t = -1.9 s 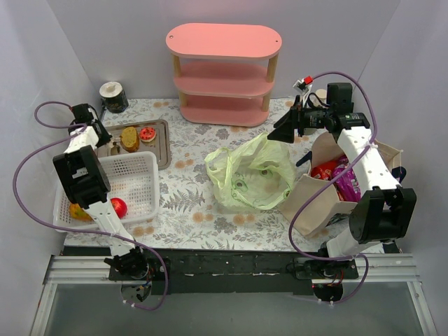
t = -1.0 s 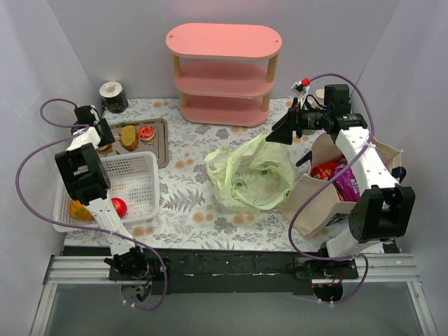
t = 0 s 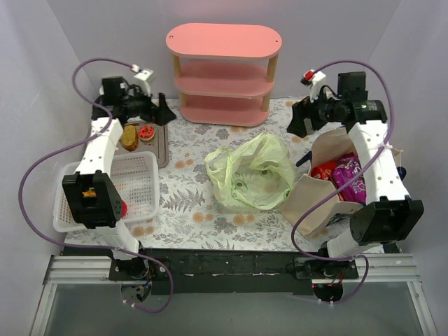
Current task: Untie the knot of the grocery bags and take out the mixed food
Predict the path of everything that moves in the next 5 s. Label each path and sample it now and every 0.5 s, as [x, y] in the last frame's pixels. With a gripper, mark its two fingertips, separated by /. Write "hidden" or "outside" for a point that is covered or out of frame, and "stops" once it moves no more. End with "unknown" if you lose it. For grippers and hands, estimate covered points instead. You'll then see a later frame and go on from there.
light green plastic bag: [251, 173] [251, 173] [265, 160] [276, 147] [277, 137] [271, 133] [272, 131] stops
beige canvas tote bag: [338, 182] [336, 182] [335, 182] [332, 183] [319, 188] [282, 189] stops
purple snack bag: [350, 180] [352, 182] [352, 182] [349, 183] [335, 188] [301, 189] [302, 191] [302, 193] [302, 189] [293, 176] [277, 152]
red candy bag: [330, 178] [332, 181] [334, 181] [333, 183] [319, 189] [282, 189] [282, 192] stops
robot's left gripper: [160, 109]/[177, 116] [217, 135]/[224, 147] [242, 148]/[246, 155] [280, 115]/[284, 121] [223, 83]/[237, 94] [154, 74]/[181, 86] [160, 111]/[183, 125] [164, 113]/[185, 128] [168, 113]/[188, 127] [172, 115]/[191, 129] [230, 109]/[238, 133]
robot's right gripper: [287, 130]/[304, 117] [305, 187]/[319, 164] [308, 191]/[317, 175] [300, 179]/[303, 173] [277, 190]/[277, 190] [233, 188]/[228, 169] [269, 168]/[275, 146] [278, 193]/[290, 180] [287, 187]/[287, 187] [289, 158]/[289, 158] [284, 137]/[284, 137]

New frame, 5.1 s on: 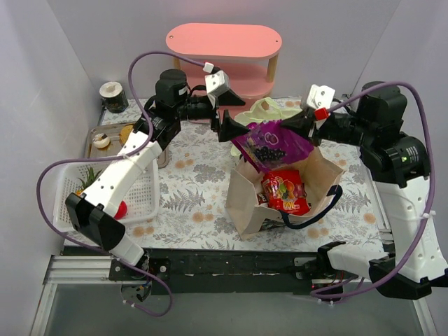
purple snack bag: [272, 145] [268, 142] [262, 134] [258, 130] [236, 116] [203, 94] [207, 91] [207, 76] [204, 74] stops
robot's left gripper: [245, 103]/[251, 130] [239, 103]/[250, 130] [221, 100]/[230, 129] [245, 121]/[246, 128] [210, 105]/[211, 105] [198, 99]/[199, 98] [197, 83]/[198, 83] [197, 71]/[197, 71] [184, 72]/[190, 67] [171, 90]/[180, 86] [201, 119]/[212, 132]
robot's right gripper: [279, 122]/[279, 122] [269, 120]/[269, 120] [264, 112]/[264, 112] [260, 111]/[260, 111] [278, 77]/[297, 61] [295, 69]/[317, 53] [295, 80]/[314, 64] [294, 91]/[312, 74] [294, 95]/[312, 78] [290, 126]/[305, 106] [279, 198]/[288, 176]

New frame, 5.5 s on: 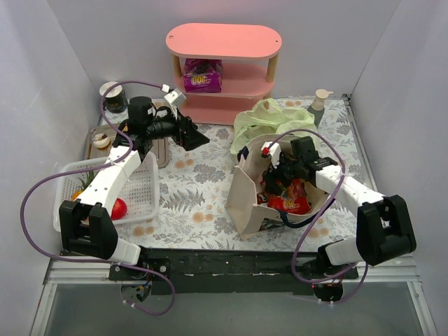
red candy bag: [286, 192] [286, 185] [281, 139] [264, 98] [252, 102] [249, 103] [233, 107] [233, 101] [233, 94] [234, 87] [238, 86]
robot's left gripper: [198, 127]/[209, 139] [208, 116]/[219, 132] [217, 104]/[226, 121] [226, 91]/[239, 99] [233, 89]/[252, 97] [242, 97]/[243, 98] [225, 102]/[226, 103] [222, 92]/[222, 92] [224, 85]/[224, 86] [225, 82]/[225, 83] [206, 74]/[218, 81]
robot's right gripper: [265, 189]/[273, 174] [276, 167]/[276, 167] [280, 112]/[280, 112] [258, 76]/[258, 76] [245, 78]/[245, 78] [243, 79]/[243, 79] [266, 65]/[285, 53] [249, 128]/[261, 117] [235, 125]/[243, 112] [232, 112]/[239, 104] [241, 106]/[241, 106]

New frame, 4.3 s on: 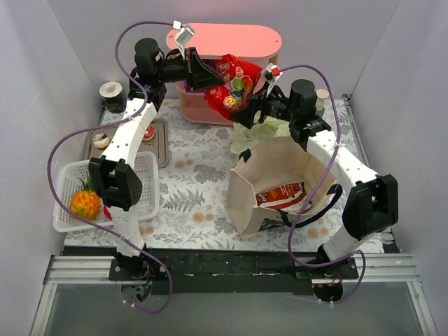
red candy bag: [233, 87] [237, 86] [240, 85] [241, 88] [241, 86] [240, 85] [239, 85] [246, 80] stops
robot's left gripper: [224, 80]/[225, 81] [219, 79]/[224, 85] [174, 62]/[194, 71] [168, 66]/[190, 77] [170, 72]/[192, 82] [172, 76]/[193, 86] [175, 78]/[195, 88] [178, 84]/[198, 95] [179, 87]/[198, 100] [180, 90]/[199, 102] [183, 97]/[202, 110]
robot's right gripper: [230, 115]/[241, 102] [237, 110]/[237, 110] [249, 95]/[249, 95] [247, 110]/[247, 110] [245, 107]/[245, 107] [245, 101]/[245, 101] [242, 101]/[242, 101] [248, 95]/[248, 95] [251, 85]/[251, 85] [248, 83]/[253, 79] [256, 74]/[259, 72]

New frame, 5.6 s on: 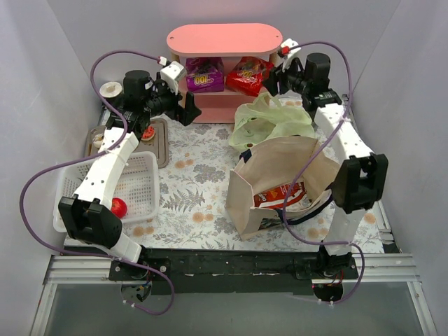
dark red Doritos bag: [281, 198] [281, 198] [281, 198] [281, 198] [281, 198] [281, 198] [281, 198] [281, 198] [282, 197] [286, 194] [291, 182]
robot's left gripper: [183, 98]/[202, 111] [182, 104]/[201, 117] [180, 106]/[199, 119] [180, 107]/[199, 121] [179, 108]/[199, 121] [179, 108]/[199, 120] [182, 109]/[201, 122] [231, 116]/[241, 132] [273, 151]/[274, 152] [277, 151]/[277, 152] [285, 150]/[285, 152]
robot's right gripper: [261, 82]/[271, 73] [233, 99]/[241, 81] [236, 89]/[240, 75] [242, 96]/[242, 96] [239, 87]/[239, 87] [237, 82]/[237, 82] [243, 104]/[243, 85] [268, 95]/[283, 68] [281, 191]/[287, 170] [289, 222]/[289, 202] [289, 221]/[289, 201]

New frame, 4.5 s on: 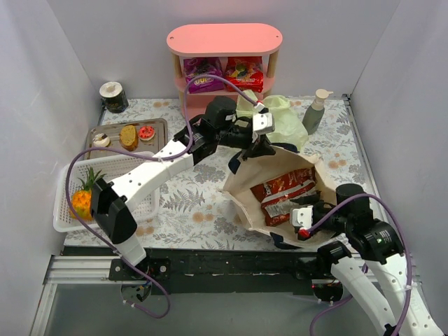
light green plastic bag: [270, 123] [262, 125] [264, 125] [265, 124] [265, 124] [265, 124] [265, 124] [265, 124] [265, 124] [263, 123] [258, 120]
beige canvas tote bag: [280, 196] [288, 190] [285, 185] [280, 183] [278, 179] [277, 179] [276, 181] [275, 185] [275, 185] [274, 179] [275, 179]
dark red Doritos bag: [286, 195] [291, 182] [285, 177] [283, 181] [282, 181] [282, 179] [281, 179] [280, 180] [277, 180] [272, 178] [266, 137]
robot's left gripper: [275, 151]/[276, 153] [285, 151]/[285, 152] [290, 149]/[290, 150] [289, 146]/[289, 147] [289, 143]/[289, 143] [287, 145]/[288, 145] [287, 147]/[287, 148] [288, 148]/[288, 149] [286, 148]/[286, 148] [281, 129]/[285, 138] [238, 80]/[244, 102]
robot's right gripper: [288, 221]/[289, 200] [290, 222]/[290, 202] [290, 212]/[287, 198] [283, 196]/[281, 182] [282, 183]/[282, 170] [281, 198]/[280, 188] [284, 195]/[285, 185] [279, 208]/[278, 191] [273, 192]/[273, 192] [281, 173]/[281, 173] [278, 123]/[278, 123]

